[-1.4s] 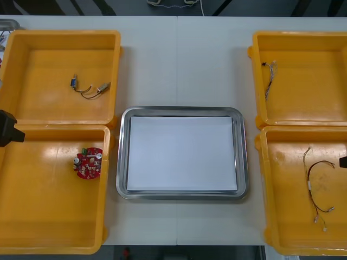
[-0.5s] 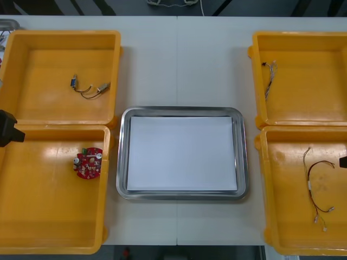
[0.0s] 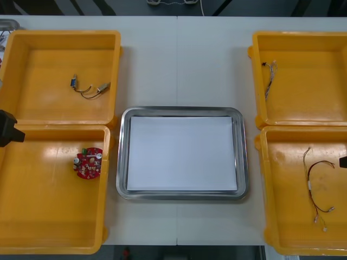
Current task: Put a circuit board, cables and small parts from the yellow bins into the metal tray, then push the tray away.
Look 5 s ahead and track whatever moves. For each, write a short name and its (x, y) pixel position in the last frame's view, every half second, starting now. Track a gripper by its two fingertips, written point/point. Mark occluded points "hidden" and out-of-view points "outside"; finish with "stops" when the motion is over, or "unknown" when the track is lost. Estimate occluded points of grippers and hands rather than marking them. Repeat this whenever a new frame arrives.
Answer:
robot's left gripper: (22, 139)/(0, 139) (22, 139)/(0, 139) (22, 139)/(0, 139) (22, 139)/(0, 139) (22, 139)/(0, 139) (22, 139)/(0, 139) (28, 146)/(7, 145) (40, 157)/(20, 156) (59, 157)/(40, 159) (68, 152)/(50, 153) (74, 154)/(56, 156)
robot's right gripper: (340, 163)/outside (340, 163)/outside (340, 163)/outside (340, 163)/outside (340, 163)/outside (340, 163)/outside (340, 164)/outside (341, 188)/outside (324, 180)/(345, 183) (308, 180)/(326, 184) (301, 185)/(318, 188)

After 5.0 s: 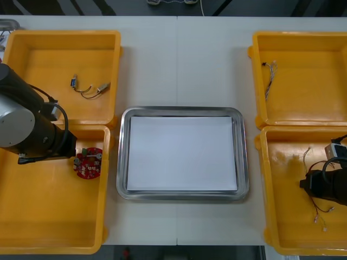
red circuit board: (88, 163) (88, 163) (88, 163) (88, 164) (87, 164) (85, 160) (77, 153) (88, 152) (100, 150) (124, 157) (149, 165)
long multicolored cable: (317, 187) (317, 188) (318, 188) (327, 190) (342, 190) (342, 172) (346, 162) (344, 158) (343, 154) (341, 154) (339, 154)
robot's left gripper: (74, 154)/(56, 156) (79, 159)/(61, 160) (82, 159)/(65, 161) (84, 162)/(67, 163) (79, 163)/(73, 164) (78, 160)/(72, 161) (61, 154)/(55, 155) (59, 151)/(52, 151) (89, 145)/(82, 144) (126, 149)/(120, 147) (140, 158)/(135, 155)
robot's right gripper: (301, 185)/(318, 188) (302, 190)/(319, 192) (309, 191)/(309, 191) (314, 190)/(314, 190) (344, 196)/(345, 196) (341, 175)/(341, 175) outside outside (346, 162)/(346, 162) (343, 161)/(343, 161) (342, 162)/(342, 162)

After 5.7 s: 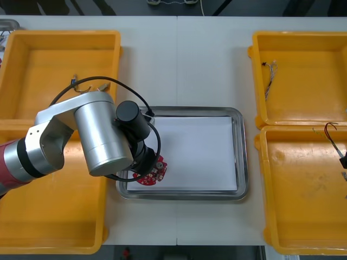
long multicolored cable: (339, 154) (339, 154) (338, 153) (331, 152) (295, 152) (250, 158) (215, 166) (213, 165) (211, 163) (207, 165) (205, 166)
robot's left gripper: (142, 163)/(137, 161) (141, 163)/(136, 161) (147, 165)/(131, 159) (144, 158)/(127, 152) (132, 130)/(112, 126) (102, 108)/(82, 108) (89, 84)/(71, 84) (81, 69)/(64, 70) (76, 71)/(60, 71) (78, 78)/(63, 79) (82, 77)/(66, 78)
robot's right gripper: (342, 162)/(342, 162) (342, 162)/(342, 162) (342, 162)/(342, 162) (337, 159)/(337, 159) (297, 155)/(298, 154) (253, 161)/(253, 161) (216, 169)/(217, 168) (220, 165)/(220, 165) (213, 160)/(213, 160) (209, 174)/(209, 174) (207, 178)/(207, 178)

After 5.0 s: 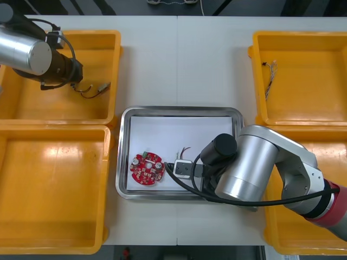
blue solenoid with wires: (78, 84) (78, 84) (78, 84) (77, 84) (76, 84) (74, 76) (88, 78) (115, 100) (138, 123) (147, 132) (149, 136)
robot's left gripper: (82, 77)/(66, 78) (81, 82)/(66, 83) (83, 85)/(68, 86) (78, 86)/(73, 87) (78, 86)/(73, 87) (70, 77)/(64, 77) (81, 77)/(75, 75) (117, 100)/(111, 99) (137, 119)/(131, 117) (148, 129)/(143, 127) (148, 135)/(144, 133)
robot's right gripper: (207, 178)/(207, 178) (204, 186)/(206, 168) (206, 186)/(208, 170) (208, 185)/(209, 168) (220, 164)/(224, 147) (249, 125)/(259, 110) (275, 103)/(290, 94) (299, 84)/(316, 79) (317, 84)/(335, 83) (320, 74)/(339, 75) (305, 61)/(322, 66)

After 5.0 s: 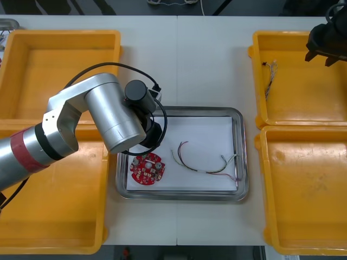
robot's left gripper: (149, 135)/(144, 133) (153, 137)/(138, 130) (154, 136)/(138, 129) (145, 121)/(127, 117) (119, 101)/(103, 94) (101, 91)/(87, 84) (91, 87)/(80, 79) (93, 79)/(84, 70) (96, 84)/(86, 76) (101, 89)/(90, 81) (105, 91)/(94, 83)
robot's right gripper: (306, 61)/(323, 66) (288, 65)/(303, 71) (279, 66)/(292, 72) (272, 77)/(285, 84) (265, 83)/(277, 90) (265, 88)/(277, 95) (265, 87)/(277, 95) (266, 89)/(277, 96) (264, 90)/(274, 96) (263, 89)/(271, 94) (268, 91)/(269, 91)

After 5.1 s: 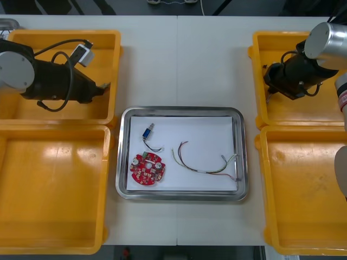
silver solenoid with wires: (98, 90) (98, 90) (98, 90) (98, 91) (98, 92) (85, 91) (80, 90) (69, 95) (66, 93) (65, 90) (65, 90)
short white twisted cable: (271, 82) (292, 81) (296, 61) (265, 71) (228, 91) (200, 111) (189, 127) (196, 130) (196, 133) (194, 134) (194, 134)
robot's left gripper: (104, 92)/(93, 84) (107, 93)/(96, 85) (111, 96)/(100, 87) (107, 93)/(104, 90) (103, 96)/(100, 94) (89, 95)/(86, 92) (82, 94)/(79, 91) (70, 98)/(67, 96) (67, 96)/(63, 94) (74, 93)/(69, 92) (75, 93)/(70, 91)
robot's right gripper: (270, 92)/(270, 92) (291, 89)/(291, 89) (301, 68)/(301, 68) (277, 72)/(277, 72) (240, 103)/(240, 103) (213, 115)/(213, 115) (201, 126)/(201, 126) (210, 126)/(210, 126) (207, 133)/(207, 133) (207, 143)/(208, 127) (212, 142)/(214, 124)

